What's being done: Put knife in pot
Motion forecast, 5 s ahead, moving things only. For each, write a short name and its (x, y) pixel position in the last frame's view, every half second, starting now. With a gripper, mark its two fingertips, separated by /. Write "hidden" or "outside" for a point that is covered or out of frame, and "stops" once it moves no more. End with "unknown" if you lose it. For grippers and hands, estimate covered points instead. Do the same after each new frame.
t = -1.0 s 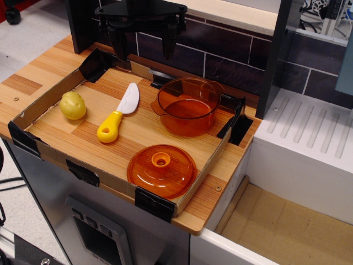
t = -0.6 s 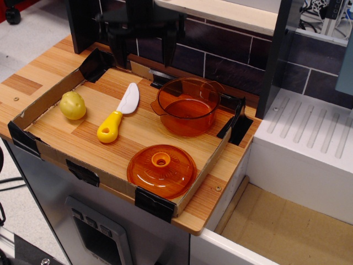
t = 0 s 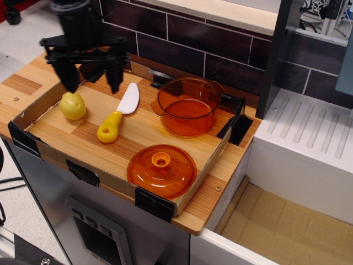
toy knife with yellow handle and white blade: (119, 113) (119, 113) (119, 113) (119, 113) (119, 113) (118, 112) (117, 106) (134, 84) (159, 71) (163, 70) (176, 74)
black robot gripper: (72, 93)/(115, 93) (63, 106)/(102, 109) (70, 118)/(109, 120) (81, 127)/(120, 130) (92, 135)/(131, 138) (99, 131)/(122, 133) (95, 124)/(121, 125) (118, 104)/(144, 102) (152, 95)/(178, 88) (161, 95)/(184, 86) (174, 98)/(196, 89)

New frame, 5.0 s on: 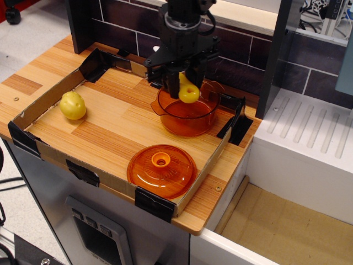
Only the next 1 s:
toy knife with yellow handle and white blade: (176, 74) (180, 84) (184, 94)
black robot gripper: (174, 98)/(196, 89) (169, 95)/(202, 85) (163, 93)/(207, 81)

